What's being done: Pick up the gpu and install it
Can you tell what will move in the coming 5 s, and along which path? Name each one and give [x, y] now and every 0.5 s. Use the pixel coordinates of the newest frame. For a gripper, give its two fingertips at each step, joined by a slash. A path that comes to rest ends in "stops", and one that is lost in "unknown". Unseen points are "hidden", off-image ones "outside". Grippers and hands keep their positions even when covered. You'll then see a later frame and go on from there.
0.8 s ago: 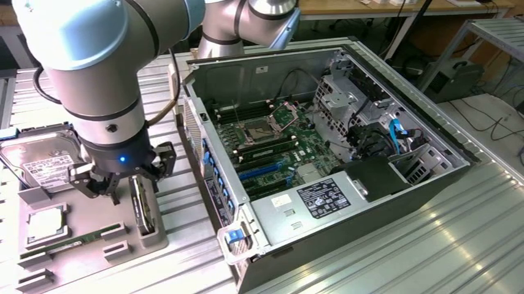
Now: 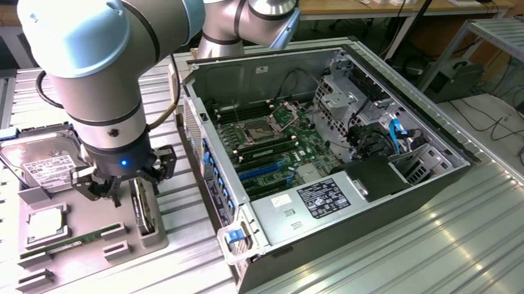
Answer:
gripper: [154, 191]/[120, 202] [154, 191]/[120, 202] [154, 191]/[120, 202] [156, 190]/[118, 202] [158, 189]/[116, 202] [154, 191]/[120, 202] [148, 194]/[128, 201] [146, 195]/[130, 200] stops

